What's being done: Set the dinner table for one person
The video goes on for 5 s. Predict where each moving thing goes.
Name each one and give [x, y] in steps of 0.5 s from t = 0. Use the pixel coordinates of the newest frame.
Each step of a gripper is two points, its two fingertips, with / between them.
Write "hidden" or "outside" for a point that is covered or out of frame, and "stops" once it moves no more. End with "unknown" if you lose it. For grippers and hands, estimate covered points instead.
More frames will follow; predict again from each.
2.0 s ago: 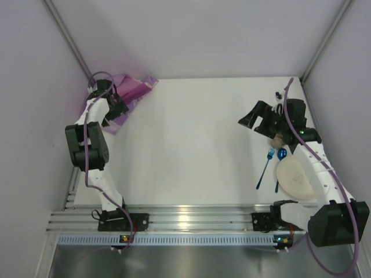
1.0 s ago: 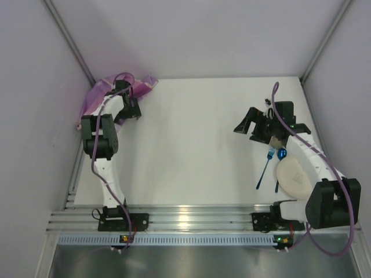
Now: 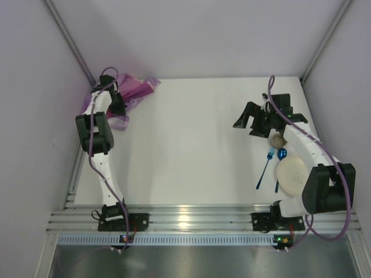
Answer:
purple printed placemat: [119, 100] [160, 120] [178, 128] [178, 129] [178, 129] [178, 128] [176, 127] [176, 127] [177, 128] [176, 128] [190, 129]
robot's left gripper: [126, 114]/[126, 114] [200, 130]/[215, 126] [157, 105]/[173, 96] [134, 121]/[152, 115] [142, 109]/[158, 105] [147, 105]/[161, 99] [143, 101]/[157, 92] [113, 96]/[122, 83] [122, 108]/[133, 96] [134, 125]/[148, 114] [133, 140]/[148, 129]
robot's right gripper: [234, 126]/[249, 133] [239, 127]/[255, 133] [235, 131]/[251, 138] [224, 133]/[239, 141] [221, 127]/[237, 134] [204, 121]/[219, 127] [203, 127]/[217, 134] [204, 128]/[218, 134] [207, 127]/[222, 132] [205, 138]/[219, 143] [224, 133]/[237, 141]

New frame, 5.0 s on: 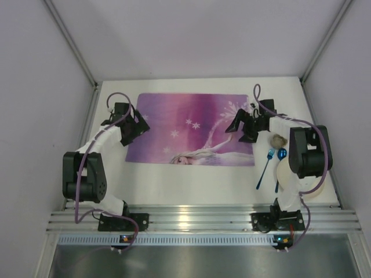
small beige cup: [279, 141] [279, 141] [279, 141] [279, 141] [277, 138] [255, 111] [234, 111] stops
cream plate: [300, 177] [300, 177] [300, 177] [300, 177] [300, 177] [300, 177] [300, 177] [300, 177] [300, 177] [303, 177] [312, 179]
robot's left gripper: [132, 141]/[148, 130] [133, 140]/[150, 130] [133, 126]/[148, 117] [141, 133]/[156, 126] [141, 134]/[156, 128] [142, 126]/[159, 120] [139, 130]/[158, 124] [150, 128]/[169, 126] [189, 138]/[207, 143] stops
robot's right gripper: [226, 132]/[239, 140] [231, 130]/[245, 139] [274, 133]/[291, 146] [286, 140]/[295, 148] [285, 145]/[285, 145] [256, 111]/[257, 111] [239, 112]/[242, 113] [248, 111]/[264, 116] [287, 150]/[305, 162] [293, 152]/[308, 165] [297, 157]/[303, 163]

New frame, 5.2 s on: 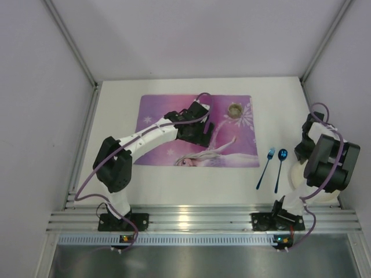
cream plate: [315, 180] [288, 132] [230, 121] [197, 123] [192, 124] stops
blue fork: [265, 167] [265, 167] [265, 167] [265, 167] [265, 167] [265, 167] [265, 168] [235, 141] [185, 117] [163, 126] [160, 132]
robot's left gripper: [189, 140]/[207, 145] [185, 132]/[204, 136] [140, 126]/[161, 123] [127, 142]/[149, 136] [140, 138]/[161, 134] [164, 137]/[183, 137] [164, 135]/[183, 136] [161, 134]/[181, 134] [124, 122]/[146, 115] [107, 143]/[130, 133] [108, 145]/[130, 136]
robot's right gripper: [302, 163]/[302, 163] [277, 114]/[277, 114] [189, 111]/[190, 111] [169, 124]/[182, 123] [224, 117]/[239, 121] [262, 157]/[267, 159] [267, 162]/[270, 164] [269, 151]/[269, 151] [182, 105]/[182, 105] [163, 129]/[163, 129] [154, 122]/[162, 125]

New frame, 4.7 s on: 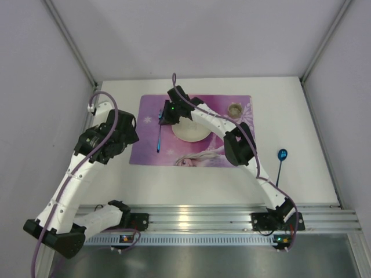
blue spoon: [280, 169] [280, 169] [280, 169] [278, 167] [276, 164] [248, 136] [226, 131] stops
robot's left gripper: [106, 146]/[129, 136] [111, 143]/[134, 135] [136, 136]/[157, 131] [149, 136]/[170, 133] [148, 138]/[169, 134] [150, 132]/[170, 128] [142, 130]/[163, 125] [136, 130]/[157, 125] [122, 114]/[145, 111] [115, 141]/[134, 138] [123, 137]/[141, 135]
robot's right gripper: [159, 124]/[161, 125] [157, 121]/[166, 123] [276, 131]/[286, 139] [278, 164]/[286, 169] [282, 167]/[282, 167] [242, 122]/[242, 122] [225, 127]/[225, 127] [218, 124]/[229, 125] [213, 113]/[235, 111] [228, 141]/[249, 137] [238, 141]/[260, 140]

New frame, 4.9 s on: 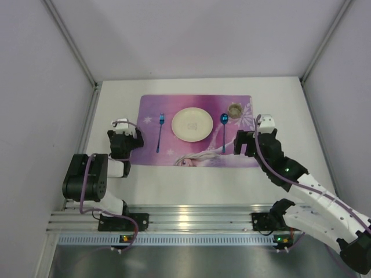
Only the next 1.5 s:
robot's right gripper: [236, 140]/[257, 139] [257, 141]/[278, 144] [261, 135]/[281, 137] [258, 130]/[278, 130]

